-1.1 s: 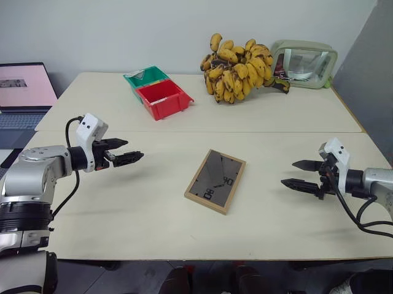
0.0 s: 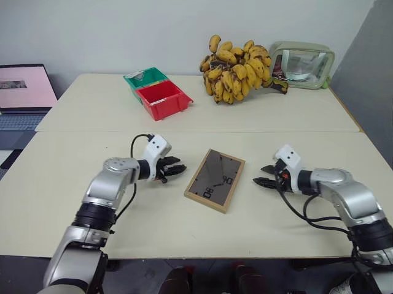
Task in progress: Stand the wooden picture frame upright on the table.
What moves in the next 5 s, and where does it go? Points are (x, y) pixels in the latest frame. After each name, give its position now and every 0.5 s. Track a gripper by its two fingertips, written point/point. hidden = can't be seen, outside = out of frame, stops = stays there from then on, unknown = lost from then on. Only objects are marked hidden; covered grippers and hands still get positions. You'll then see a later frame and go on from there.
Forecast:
wooden picture frame: (216, 180) (218, 181) (224, 190) (222, 191) (220, 192) (218, 190) (217, 188) (218, 189) (230, 172) (239, 147) (235, 139)
left gripper: (187, 167)/(181, 160) (198, 181)/(196, 179) (200, 192)/(198, 190) (188, 187)/(187, 185) (175, 182)/(174, 181) (195, 192)/(187, 196) (209, 200)/(198, 208) (203, 200)/(198, 204) (212, 186)/(207, 189) (218, 166)/(214, 170) (214, 159)/(211, 163)
right gripper: (252, 179)/(260, 169) (241, 170)/(243, 168) (242, 179)/(244, 178) (248, 188)/(250, 186) (253, 194)/(255, 191) (241, 199)/(243, 197) (233, 204)/(235, 201) (236, 203)/(238, 200) (252, 175)/(254, 171) (241, 141)/(246, 133) (256, 137)/(264, 121)

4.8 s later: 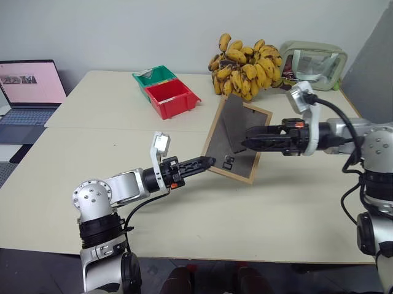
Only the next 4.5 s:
wooden picture frame: (237, 140) (229, 139) (216, 144) (223, 146) (226, 149) (226, 151) (228, 148) (227, 145) (221, 138) (211, 128)
left gripper: (216, 160)/(212, 164) (210, 159)/(207, 164) (199, 162)/(196, 167) (204, 164)/(200, 168) (206, 168)/(203, 171) (207, 169)/(203, 173) (209, 166)/(205, 170) (210, 164)/(206, 169) (201, 165)/(191, 163) (185, 166)/(166, 152)
right gripper: (241, 143)/(246, 132) (273, 133)/(284, 113) (282, 141)/(290, 127) (244, 139)/(249, 128) (229, 137)/(237, 127) (245, 130)/(243, 134) (253, 122)/(248, 143) (244, 128)/(245, 139) (234, 135)/(237, 138) (221, 141)/(224, 138)

